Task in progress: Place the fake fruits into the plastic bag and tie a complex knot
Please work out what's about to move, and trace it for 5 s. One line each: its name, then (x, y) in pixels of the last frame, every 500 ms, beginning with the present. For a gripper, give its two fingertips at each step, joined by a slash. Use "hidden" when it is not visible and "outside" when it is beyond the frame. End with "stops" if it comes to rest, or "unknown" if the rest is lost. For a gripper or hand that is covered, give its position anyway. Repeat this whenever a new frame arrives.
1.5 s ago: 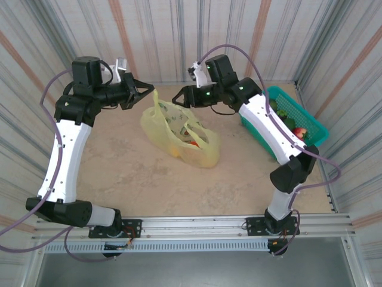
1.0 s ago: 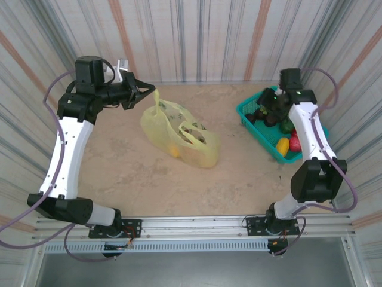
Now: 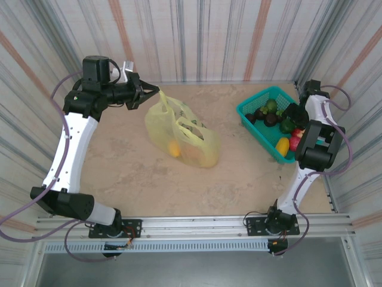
dark green avocado: (287, 126) (288, 121) (289, 117) (233, 87) (187, 93) (176, 110) (171, 127) (165, 143) (164, 146) stops
robot's right gripper: (284, 118)/(296, 127) (281, 124)/(293, 131) (284, 114)/(295, 120) (227, 92)/(239, 96) (178, 94)/(187, 94) (173, 115)/(181, 113) (167, 124)/(176, 121) (160, 126)/(171, 122) (172, 100)/(179, 99) (255, 102)/(268, 107) (274, 132)/(289, 140)

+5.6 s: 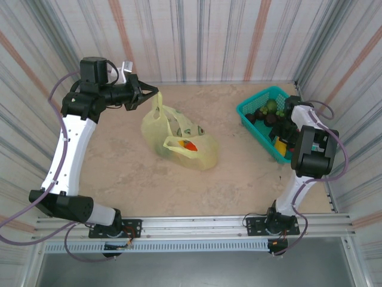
long yellow fruit: (281, 146) (262, 129) (244, 111) (226, 93) (183, 111) (172, 125) (177, 138) (187, 159) stops
robot's right gripper: (273, 140)/(287, 147) (272, 142)/(282, 147) (277, 128)/(285, 132) (222, 91)/(232, 93) (176, 113)/(185, 111) (163, 122)/(172, 118) (172, 144)/(185, 137) (181, 131)/(192, 125) (218, 97)/(229, 98) (269, 108)/(284, 117) (287, 124)/(300, 134)

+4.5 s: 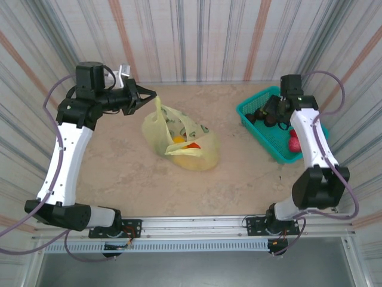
round pinkish-red fruit: (295, 144) (295, 144) (295, 144) (287, 139) (282, 136) (282, 134) (276, 120) (234, 96) (185, 118) (171, 127) (162, 134)
robot's right gripper: (268, 108)/(283, 117) (287, 124)/(300, 133) (288, 131)/(300, 141) (282, 130)/(292, 140) (278, 130)/(289, 139) (275, 132)/(287, 142) (278, 115)/(289, 123) (230, 89)/(241, 94) (174, 117)/(183, 119) (165, 123)/(176, 124) (164, 122)/(178, 121)

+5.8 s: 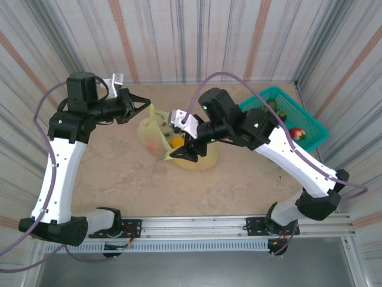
yellow plastic bag: (178, 140) (178, 140) (181, 136) (184, 135) (188, 135) (192, 133) (195, 132) (195, 132) (198, 130) (199, 132) (199, 135)
dark green avocado: (164, 149) hidden (167, 151) (169, 156) (172, 161) (179, 160) (186, 158) stops
long yellow fruit: (187, 161) (187, 161) (188, 159) (191, 159) (195, 160) (201, 157) (207, 154) stops
round pinkish-red fruit: (154, 145) (154, 146) (155, 148) (157, 153) (160, 158) (166, 159) (171, 160) stops
robot's left gripper: (149, 103)/(149, 103) (148, 107)/(148, 107) (143, 107)/(143, 107) (138, 104)/(138, 103) (151, 94)/(151, 94) (157, 102)/(165, 100) (142, 118)/(160, 126) (154, 105)/(172, 115) (169, 109)/(169, 110) (171, 110)/(171, 110) (175, 112)/(175, 112)
robot's right gripper: (172, 156)/(175, 134) (170, 165)/(170, 145) (196, 109)/(196, 109) (224, 99)/(224, 99) (230, 93)/(230, 93) (232, 88)/(232, 88) (236, 87)/(236, 87) (234, 88)/(234, 88) (229, 88)/(239, 89) (222, 73)/(233, 69) (171, 105)/(179, 98)

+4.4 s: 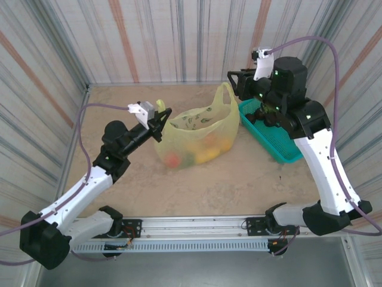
robot's left gripper: (170, 110)/(170, 110) (174, 112)/(175, 112) (176, 111)/(176, 111) (177, 110)/(178, 112) (169, 109)/(180, 118) (178, 108)/(183, 112) (184, 112)/(184, 112) (185, 114)/(185, 114) (187, 114)/(187, 115) (187, 116)/(187, 116) (176, 112)/(176, 112)
robot's right gripper: (229, 75)/(241, 73) (176, 99)/(184, 92) (166, 107)/(173, 99) (164, 107)/(166, 106) (167, 100)/(168, 100) (167, 99)/(167, 99) (171, 98)/(171, 98) (182, 100)/(182, 100) (184, 97)/(184, 97) (190, 97)/(190, 97) (199, 89)/(208, 83)

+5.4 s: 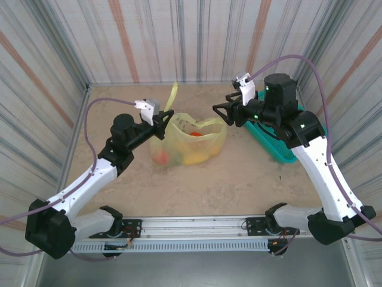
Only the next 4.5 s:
long yellow fruit: (195, 158) (196, 159) (196, 159) (195, 158) (193, 161) (189, 164) stops
robot's left gripper: (173, 112)/(173, 112) (173, 114)/(173, 114) (173, 114)/(173, 114) (163, 110)/(163, 110) (163, 108)/(163, 108) (165, 111)/(166, 111) (165, 111)/(165, 111) (166, 111)/(166, 111) (170, 114)/(170, 114) (172, 115)/(172, 115)
robot's right gripper: (214, 108)/(226, 99) (198, 127)/(208, 111) (194, 133)/(201, 118) (213, 101)/(213, 101) (225, 91)/(225, 91) (211, 101)/(226, 101) (223, 113)/(240, 99) (215, 143)/(224, 125) (201, 129)/(210, 114) (194, 119)/(204, 103)

